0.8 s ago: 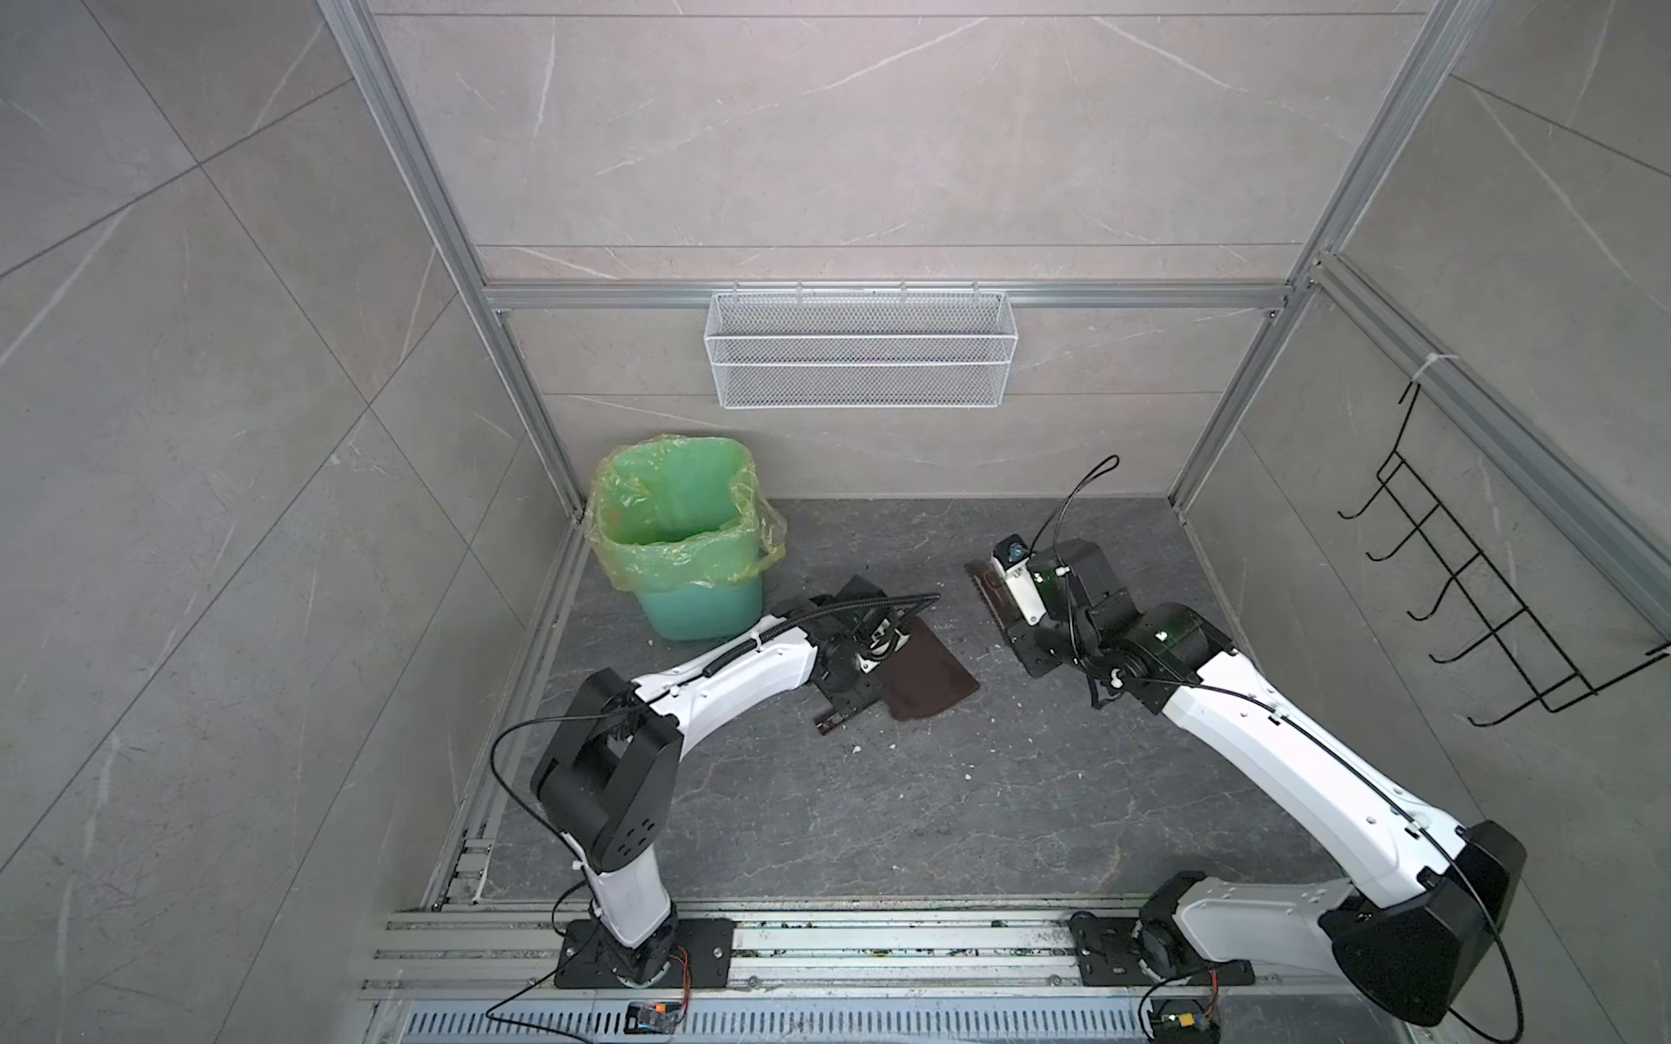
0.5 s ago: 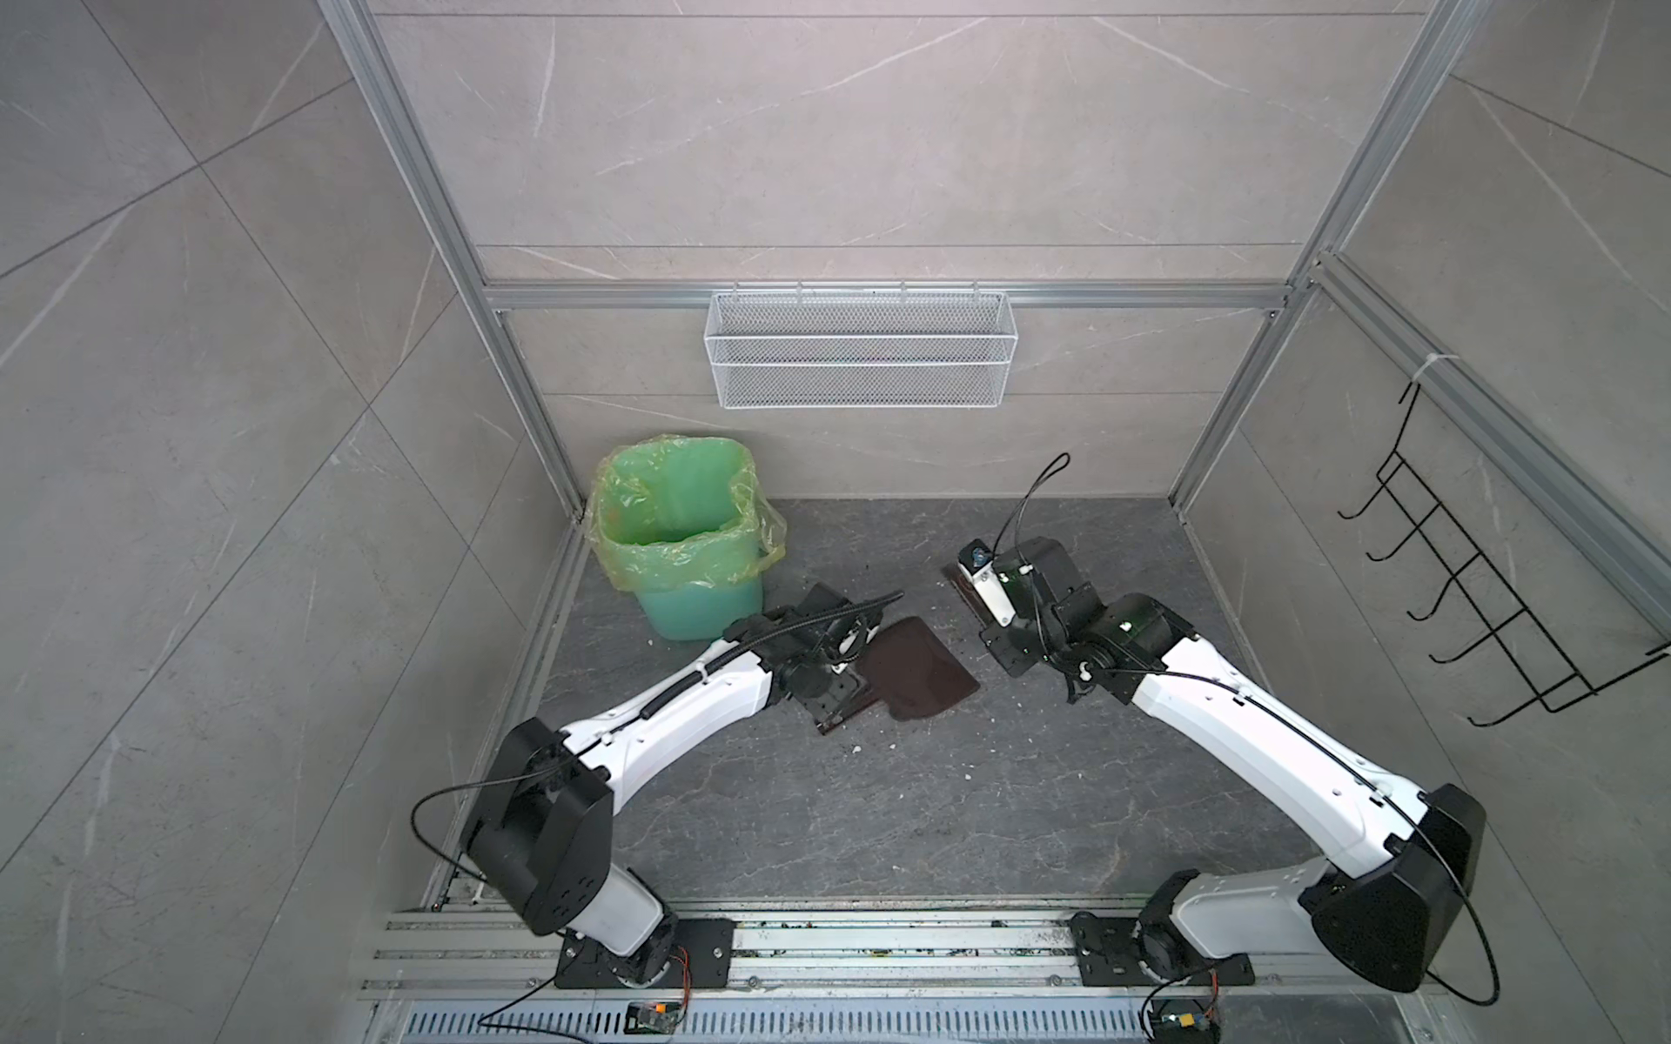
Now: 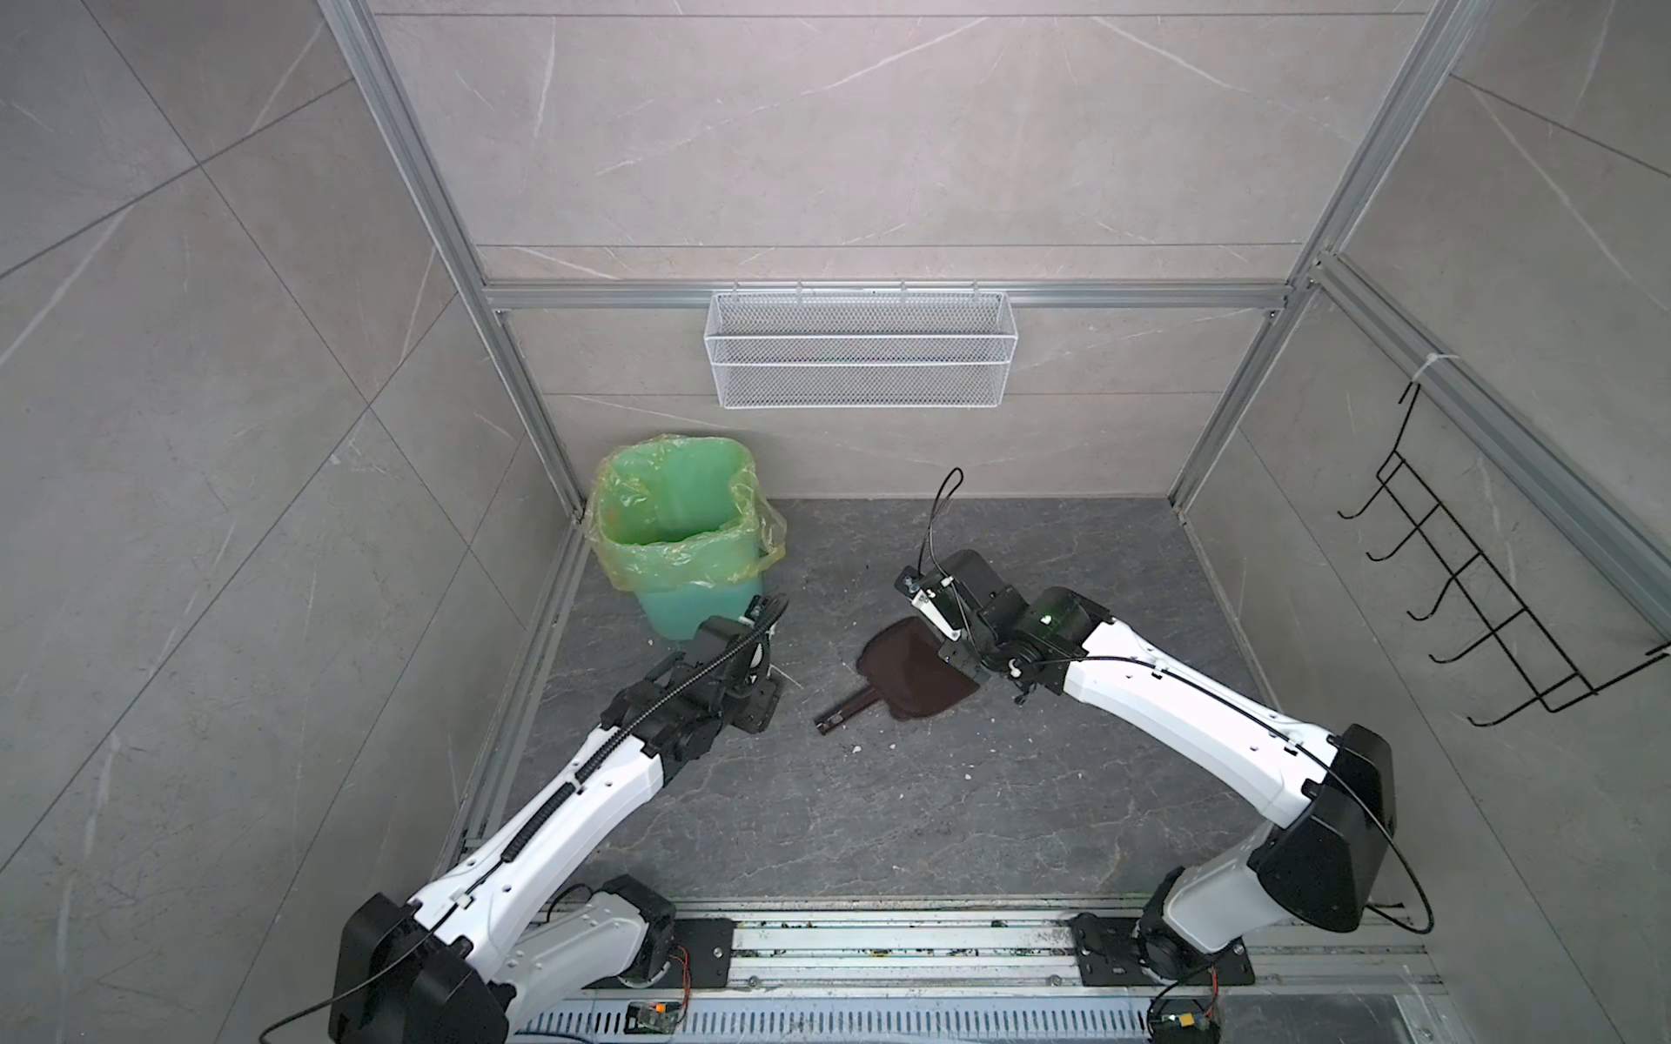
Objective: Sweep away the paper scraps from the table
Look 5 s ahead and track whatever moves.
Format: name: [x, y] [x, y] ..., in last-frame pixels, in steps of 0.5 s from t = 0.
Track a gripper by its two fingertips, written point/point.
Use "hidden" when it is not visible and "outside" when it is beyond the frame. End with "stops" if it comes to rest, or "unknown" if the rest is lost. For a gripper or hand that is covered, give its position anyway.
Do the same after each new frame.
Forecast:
brown hand brush: [950, 634] [927, 652] [920, 660] [914, 668] [917, 678] [920, 685] [922, 690] [922, 695] stops
robot's left gripper: [726, 665]/[770, 684] [709, 667]/[756, 682] [696, 674]/[744, 687] [693, 674]/[742, 686] [692, 676]/[742, 689] [693, 677]/[742, 689] [690, 687]/[739, 699] [690, 687]/[739, 698] [690, 689]/[739, 701] [692, 685]/[742, 696] [638, 661]/[691, 661]
robot's right gripper: [966, 628]/[975, 615] [948, 647]/[955, 633] [933, 667]/[938, 652] [924, 681]/[930, 665] [907, 710]/[918, 689] [895, 726]/[909, 700] [886, 741]/[904, 710] [879, 766]/[900, 729] [885, 811]/[908, 767] [864, 753]/[894, 706] [957, 628]/[1018, 598]

